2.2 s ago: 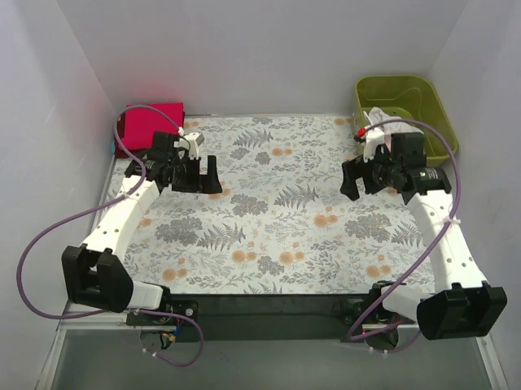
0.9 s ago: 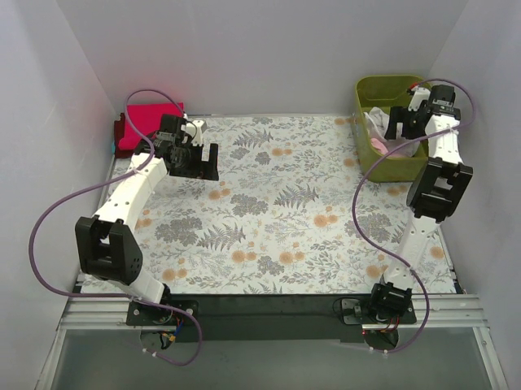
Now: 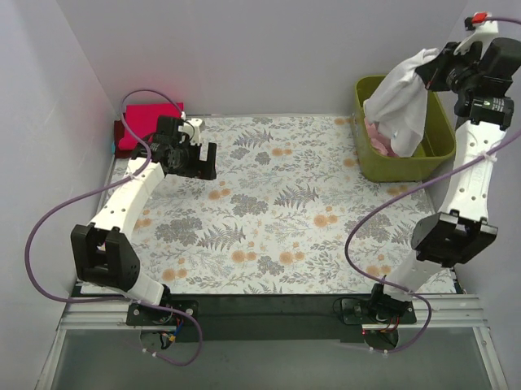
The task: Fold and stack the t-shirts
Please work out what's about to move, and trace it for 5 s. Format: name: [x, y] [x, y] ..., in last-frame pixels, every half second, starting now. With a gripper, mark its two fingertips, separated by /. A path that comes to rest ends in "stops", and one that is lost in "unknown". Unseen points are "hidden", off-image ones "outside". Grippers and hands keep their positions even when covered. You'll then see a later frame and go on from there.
white t-shirt: [401, 102] [362, 120] [315, 164] [289, 219] [289, 220] [289, 220] [287, 219] [279, 212] [270, 215] [270, 227] [270, 227]
robot's left gripper: [197, 180]/[220, 167] [194, 174]/[214, 156] [191, 164]/[208, 145] [212, 191]/[228, 177] [237, 224]/[251, 214] [247, 225]/[254, 220] [246, 222]/[246, 222] [212, 187]/[212, 187] [194, 181]/[194, 181] [187, 212]/[187, 212] [186, 213]/[192, 209]
robot's right gripper: [420, 66]/[420, 66] [412, 38]/[412, 38] [335, 104]/[335, 104] [346, 156]/[363, 158] [301, 229]/[308, 218] [283, 241]/[292, 225] [286, 227]/[286, 227] [322, 189]/[322, 189] [325, 201]/[325, 201] [330, 235]/[338, 225] [295, 216]/[301, 209]

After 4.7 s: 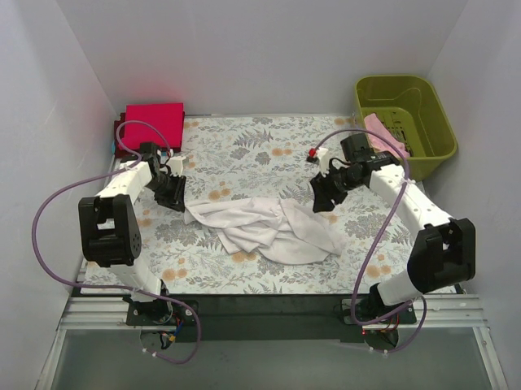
white t-shirt: [270, 227] [270, 227] [270, 227] [270, 227] [271, 227] [272, 227] [274, 224] [279, 201] [281, 161] [295, 160] [273, 207]
robot's left gripper: [186, 211]/[189, 209] [185, 214]/[194, 209] [183, 215]/[194, 208] [184, 215]/[195, 208] [183, 217]/[194, 213] [183, 226]/[192, 230] [188, 227]/[189, 228] [186, 186]/[186, 186] [164, 133]/[164, 133] [126, 120]/[126, 120] [119, 132]/[119, 132]
robot's right gripper: [313, 211]/[321, 201] [292, 218]/[299, 213] [289, 220]/[296, 217] [287, 208]/[287, 207] [291, 199]/[291, 199] [296, 195]/[296, 195] [310, 188]/[310, 188] [331, 145]/[331, 145] [382, 86]/[382, 86] [473, 95]/[473, 95] [424, 92]/[424, 92]

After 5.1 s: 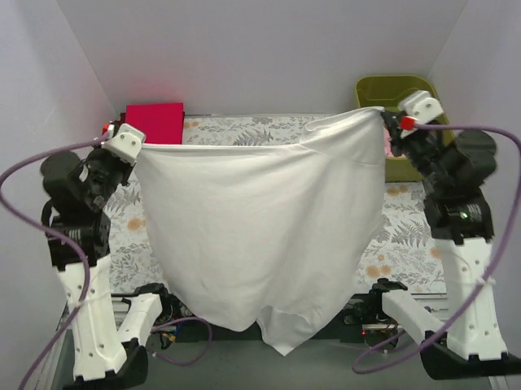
white t-shirt: [264, 223] [265, 230] [265, 224] [264, 228] [264, 239] [264, 243] [264, 243] [264, 243] [264, 243] [264, 239] [262, 210]
robot's left gripper: [140, 147]/[140, 147] [179, 183]/[179, 183] [184, 172]/[184, 172] [180, 179]/[180, 179] [177, 206]/[177, 206] [180, 224]/[180, 224] [179, 223]/[179, 223] [179, 232]/[181, 232] [179, 211]/[185, 210] [188, 213]/[190, 211] [187, 180]/[190, 177]
robot's right gripper: [384, 108]/[384, 108] [328, 136]/[328, 136] [321, 124]/[321, 124] [331, 139]/[331, 139] [334, 176]/[334, 176] [330, 205]/[330, 205] [332, 202]/[332, 202] [335, 207]/[335, 207] [333, 188]/[336, 180] [326, 202]/[328, 198] [318, 169]/[325, 161]

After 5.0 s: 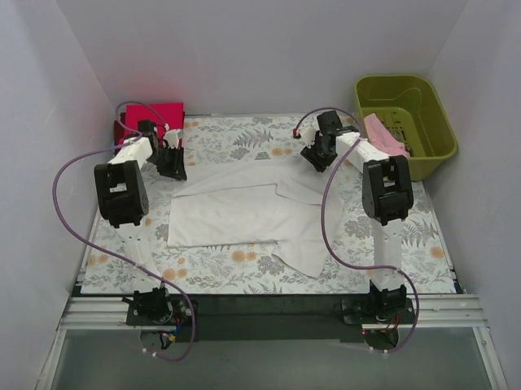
robot's left gripper: [186, 179]/[190, 176] [183, 209]/[191, 206] [185, 247]/[192, 244] [182, 247]/[190, 245] [179, 249]/[186, 248] [174, 250]/[179, 252] [173, 253]/[176, 255] [174, 260]/[174, 260] [173, 253]/[173, 253] [176, 229]/[176, 229] [178, 218]/[178, 218]
robot's right gripper: [317, 169]/[325, 159] [320, 210]/[327, 187] [329, 269]/[328, 251] [320, 257]/[321, 244] [321, 247]/[321, 247] [321, 247]/[321, 247] [322, 245]/[322, 245] [325, 248]/[325, 248] [332, 237]/[332, 237] [323, 208]/[323, 208] [320, 191]/[320, 191]

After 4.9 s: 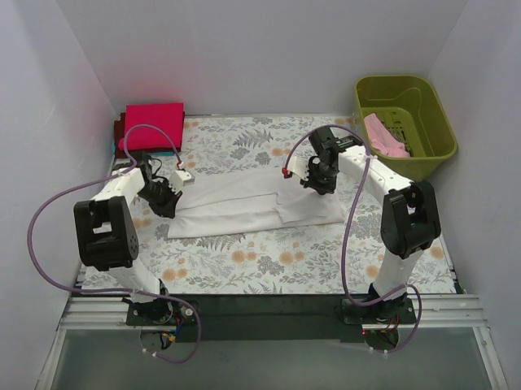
robot's left gripper: [178, 221]/[178, 221] [178, 214]/[178, 214] [178, 216]/[178, 216] [178, 215]/[178, 215] [177, 212]/[177, 212] [177, 211]/[177, 211] [173, 205]/[179, 204] [183, 215]/[187, 213] [184, 223]/[188, 221] [251, 203]/[259, 202] [271, 214]/[281, 210]
robot's right gripper: [321, 193]/[321, 193] [318, 186]/[318, 186] [315, 182]/[315, 182] [314, 182]/[314, 182] [316, 179]/[316, 179] [315, 179]/[315, 179] [320, 181]/[322, 169] [326, 202]/[327, 200] [336, 211]/[338, 209] [321, 194]/[327, 189] [317, 202]/[325, 198]

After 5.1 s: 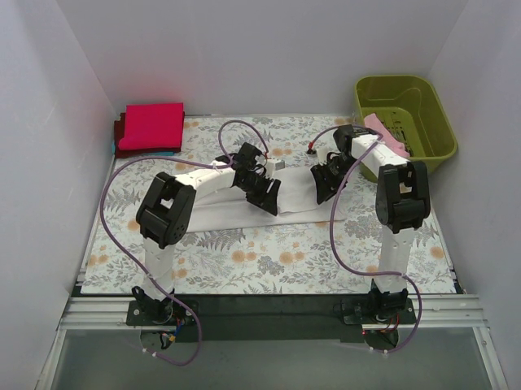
robot's left gripper: [273, 214]/[282, 211] [277, 216]/[285, 212] [282, 212]/[286, 210] [286, 208]/[286, 208] [282, 193]/[282, 193] [267, 180]/[270, 174] [295, 208]/[299, 208] [299, 213]/[303, 213] [296, 200]/[300, 201] [290, 185]/[295, 185] [278, 169]/[282, 167]
robot's right gripper: [318, 203]/[325, 200] [321, 203]/[321, 203] [320, 200]/[320, 200] [318, 194]/[318, 194] [315, 186]/[315, 186] [320, 184]/[325, 183] [330, 201]/[331, 201] [336, 202]/[336, 202] [338, 203]/[338, 203] stops

